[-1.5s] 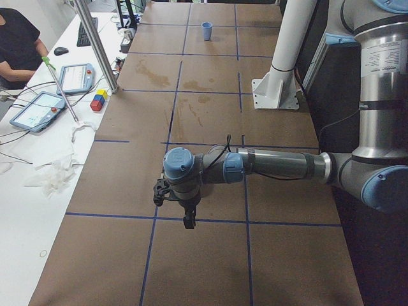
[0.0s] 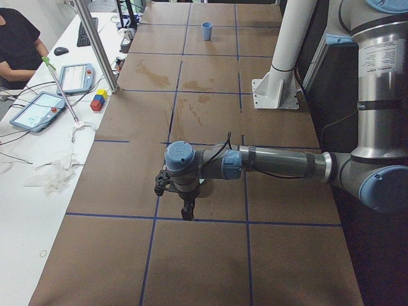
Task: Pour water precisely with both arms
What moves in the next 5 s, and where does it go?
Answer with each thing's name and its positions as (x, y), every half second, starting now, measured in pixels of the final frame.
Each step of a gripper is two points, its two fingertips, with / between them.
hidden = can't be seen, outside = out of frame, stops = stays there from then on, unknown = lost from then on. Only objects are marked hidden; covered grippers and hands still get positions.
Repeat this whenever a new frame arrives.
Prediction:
light green bowl: (194, 178) (194, 178) (194, 178) (194, 178) (194, 178) hidden hidden hidden hidden hidden (199, 90)
robot's left gripper: (192, 217)/(196, 195) (191, 207)/(194, 187) (193, 197)/(195, 179) (190, 199)/(190, 180) (192, 195)/(192, 178) (195, 197)/(195, 182) (193, 187)/(193, 185) (191, 172)/(191, 171) (195, 142)/(195, 142) (200, 112)/(200, 111) (202, 99)/(202, 98)

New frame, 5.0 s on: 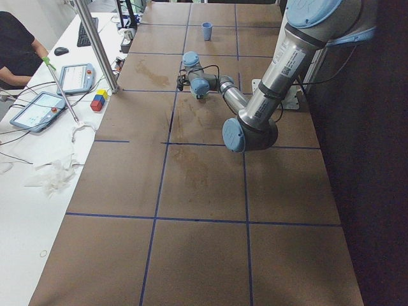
robot's left gripper: (202, 99)/(202, 98) (204, 96)/(204, 96) (206, 97)/(205, 95) (204, 97)/(204, 88) (202, 92)/(201, 79) (200, 94)/(199, 81) (199, 97)/(198, 83) (198, 100)/(197, 86) stops
robot's right gripper: (214, 2)/outside (215, 3)/outside (216, 3)/(213, 0) (217, 7)/(213, 4) (215, 12)/(211, 9) (214, 22)/(211, 18) (216, 27)/(214, 23) (216, 28)/(214, 23) (214, 31)/(213, 25) stops

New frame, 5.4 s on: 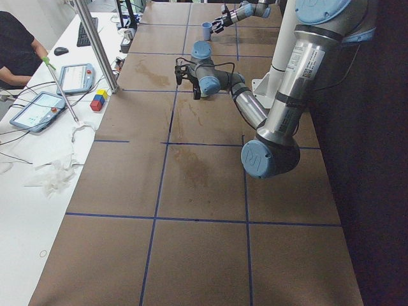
robot's left gripper: (196, 99)/(194, 84) (196, 98)/(194, 83) (197, 96)/(195, 81) (199, 94)/(196, 79) (198, 94)/(196, 79) (198, 94)/(196, 79) (198, 94)/(196, 79) (198, 94)/(196, 79) (198, 93)/(196, 78) (199, 93)/(197, 78) (204, 96)/(203, 81)
robot's right gripper: (211, 33)/(211, 26) (210, 35)/(210, 28) (209, 36)/(209, 29) (209, 36)/(209, 30) (209, 36)/(209, 29) (207, 34)/(208, 28) (206, 34)/(207, 28) (205, 33)/(206, 27) (204, 33)/(205, 28) (203, 33)/(203, 27) (201, 34)/(200, 27)

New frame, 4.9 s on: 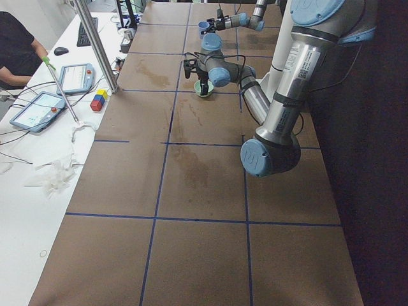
blue cup: (203, 30) (201, 39) (200, 48) (200, 54) (201, 58) (202, 61) stops
robot's right gripper: (201, 33)/(201, 26) (199, 41)/(198, 33) (197, 53)/(196, 44) (198, 60)/(197, 51) (200, 65)/(198, 54) (200, 68)/(198, 56) stops

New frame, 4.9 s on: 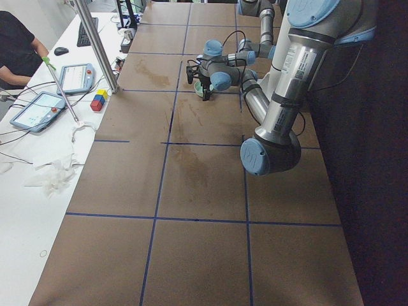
blue cup: (203, 62) (203, 61) (202, 60) (203, 61) (203, 61) (206, 60) (207, 57) (205, 46) (204, 36) (204, 31) (204, 31)
robot's right gripper: (201, 70)/(198, 59) (201, 69)/(198, 59) (201, 68)/(197, 60) (201, 67)/(197, 60) (200, 69)/(197, 58) (201, 72)/(198, 60) (203, 67)/(201, 56) (202, 54)/(201, 46) (202, 39)/(202, 32) (201, 33)/(202, 27) (202, 33)/(203, 27)

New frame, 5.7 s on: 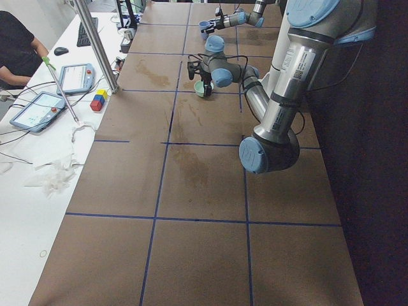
robot's right gripper: (202, 32)/(204, 27) (201, 33)/(203, 27) (201, 33)/(203, 28) (201, 33)/(203, 28) (202, 33)/(203, 27) (202, 30)/(203, 24) (202, 26)/(203, 20) (199, 23)/(200, 16) (195, 18)/(196, 12) (194, 12)/(194, 5) (198, 3)/outside

